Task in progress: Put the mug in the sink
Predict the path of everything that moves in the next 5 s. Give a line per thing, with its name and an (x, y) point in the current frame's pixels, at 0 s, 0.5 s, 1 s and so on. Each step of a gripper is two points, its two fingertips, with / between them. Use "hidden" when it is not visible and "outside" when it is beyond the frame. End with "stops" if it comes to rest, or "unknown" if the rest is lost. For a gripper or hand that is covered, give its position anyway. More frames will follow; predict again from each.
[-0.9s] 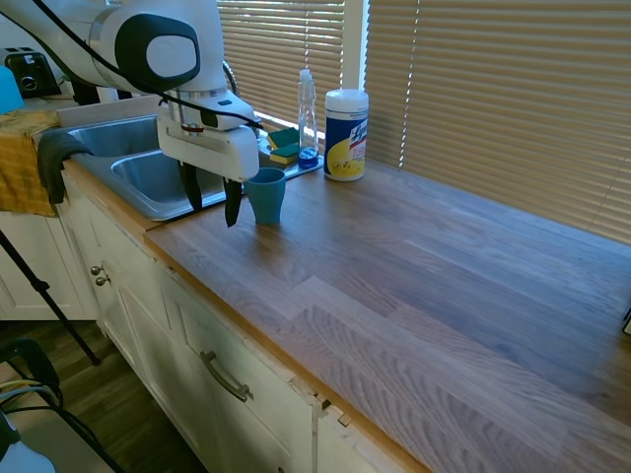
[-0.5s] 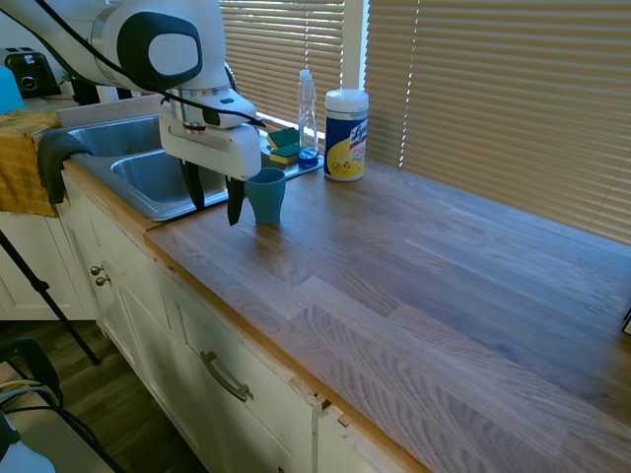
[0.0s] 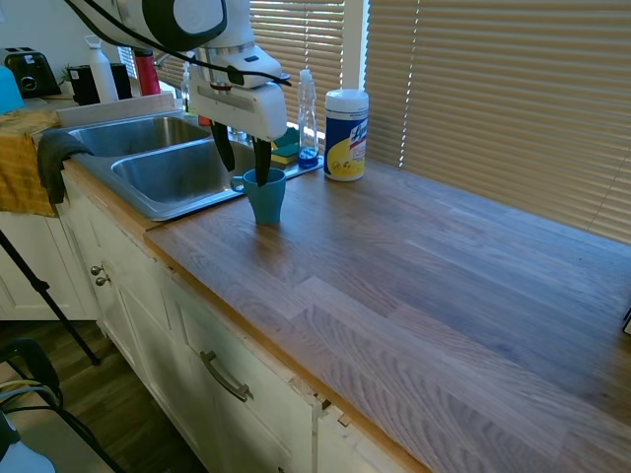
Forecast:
teal mug: (263, 195) (263, 195) (263, 195) (263, 195) (264, 195) (267, 190) (229, 145) (204, 119) (203, 132) (207, 168) (215, 196)
robot gripper: (231, 170)/(261, 186) (248, 185)/(276, 202) (265, 200)/(291, 219) (269, 204)/(287, 219) (274, 209)/(282, 215) (275, 205)/(279, 208) (239, 158)/(244, 161) (216, 132)/(221, 135) (214, 143)/(218, 145) (216, 178)/(220, 181) (224, 205)/(228, 208)

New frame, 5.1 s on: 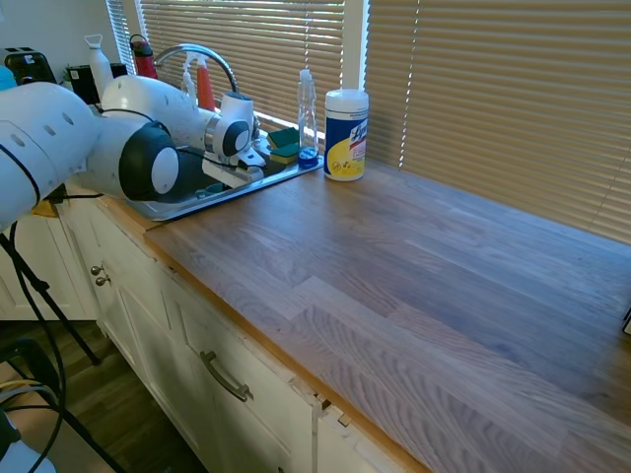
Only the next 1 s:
robot gripper: (226, 211)/(230, 214) (224, 208)/(237, 217) (232, 194)/(251, 206)

